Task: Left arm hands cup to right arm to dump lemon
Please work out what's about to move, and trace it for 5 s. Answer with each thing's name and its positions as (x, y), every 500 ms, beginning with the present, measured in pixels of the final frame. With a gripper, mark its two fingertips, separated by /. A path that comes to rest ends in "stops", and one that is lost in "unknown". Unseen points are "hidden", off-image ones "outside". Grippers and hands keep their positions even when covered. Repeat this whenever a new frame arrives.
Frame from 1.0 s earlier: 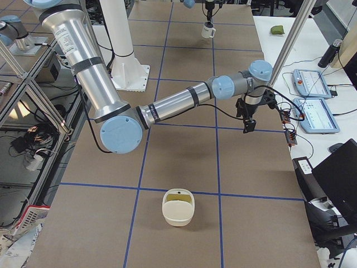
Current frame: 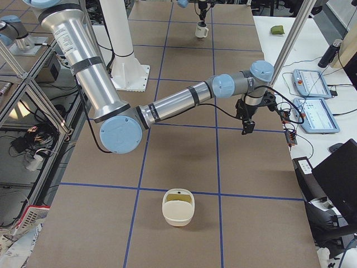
robot's left gripper: (203, 25)/(203, 25) (203, 25)/(203, 25) (204, 22)/(202, 25) (208, 9)/(205, 14) outside/(202, 0) outside stops
robot's right gripper: (238, 119)/(243, 134) (238, 119)/(243, 134) (237, 119)/(243, 134) (236, 123)/(241, 138) (231, 133)/(236, 149) (215, 155)/(219, 172) (199, 168)/(201, 187) stops

